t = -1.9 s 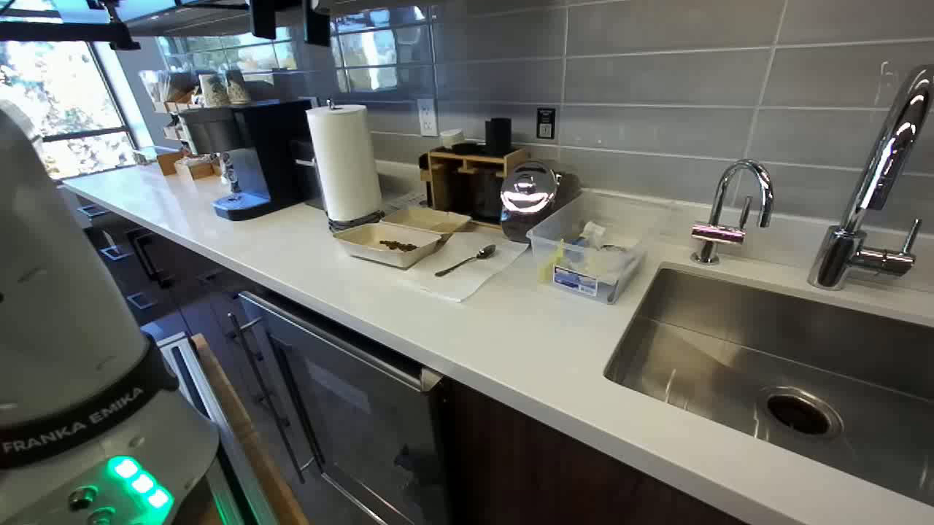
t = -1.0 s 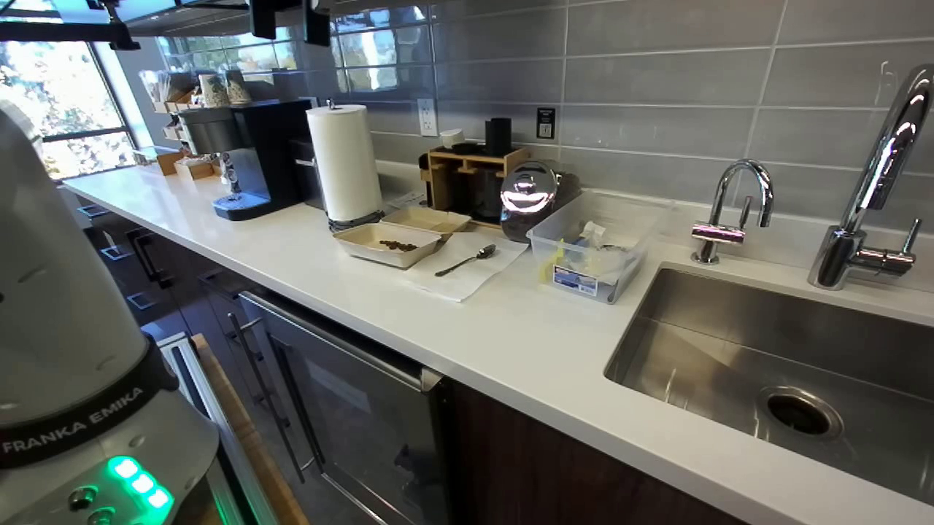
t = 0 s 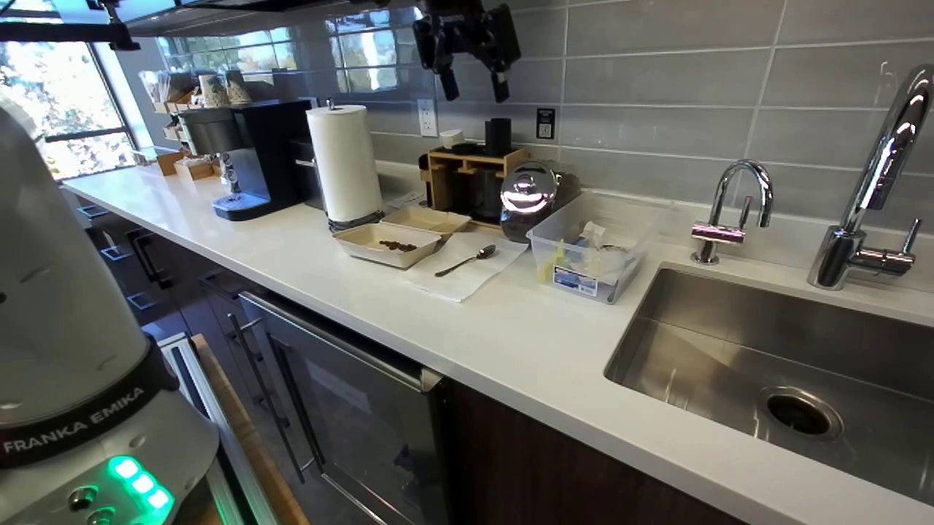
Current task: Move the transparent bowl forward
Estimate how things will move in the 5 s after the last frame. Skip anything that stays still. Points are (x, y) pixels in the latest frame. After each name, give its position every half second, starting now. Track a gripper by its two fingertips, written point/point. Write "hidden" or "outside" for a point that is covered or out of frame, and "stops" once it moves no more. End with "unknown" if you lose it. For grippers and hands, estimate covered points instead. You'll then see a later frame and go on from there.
gripper: (502, 99)/(455, 99) (585, 117)/(534, 115) (601, 139)/(551, 134) (601, 138)/(551, 134) (609, 168)/(562, 163) (651, 186)/(601, 183) (668, 213)/(617, 207) (670, 240)/(620, 232) (653, 260)/(621, 254) (641, 261)/(637, 260) (646, 267)/(643, 266)

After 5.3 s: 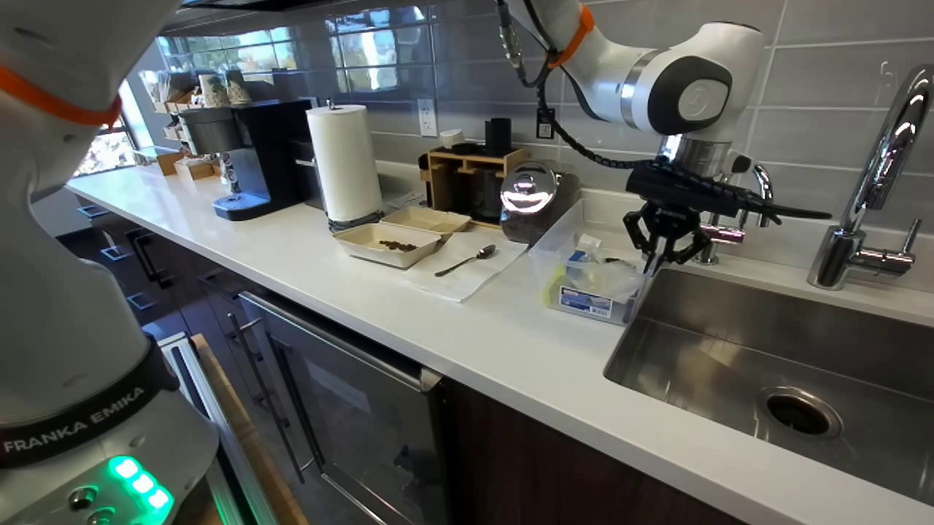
transparent plastic container: (603, 262) (603, 282) (600, 303) (571, 304) (547, 302) (537, 301) (515, 283) (493, 272) (471, 289) (460, 288) (459, 291)
gripper: (653, 276)/(649, 275) (667, 303)/(663, 301) (666, 325)/(662, 323) (641, 322)/(636, 321) (613, 302)/(609, 302) (609, 299)/(606, 298) (594, 272)/(592, 272) (569, 255)/(567, 256) (548, 263)/(546, 264) (531, 262)/(530, 263) (531, 256)/(521, 262)

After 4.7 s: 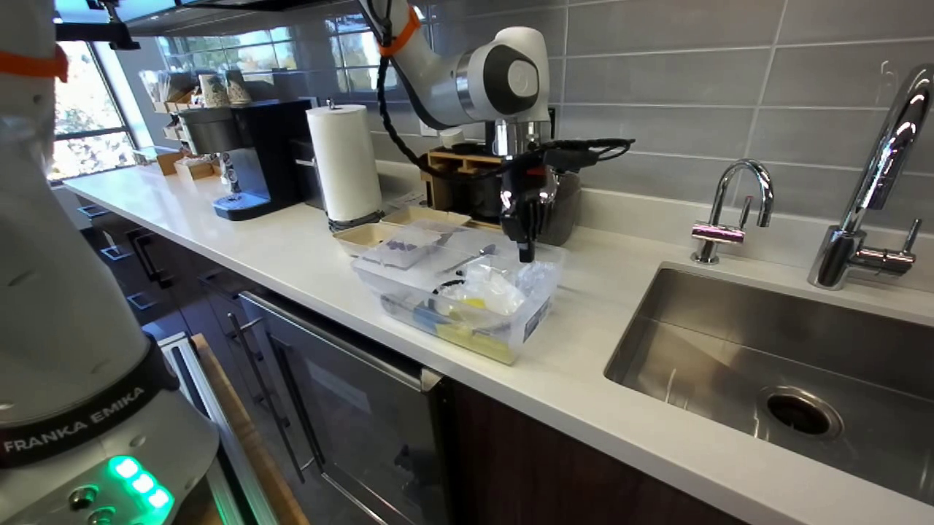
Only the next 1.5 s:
gripper: (529, 260)/(528, 261) (533, 252)/(518, 261) (534, 223)/(501, 231) (539, 197)/(488, 193)

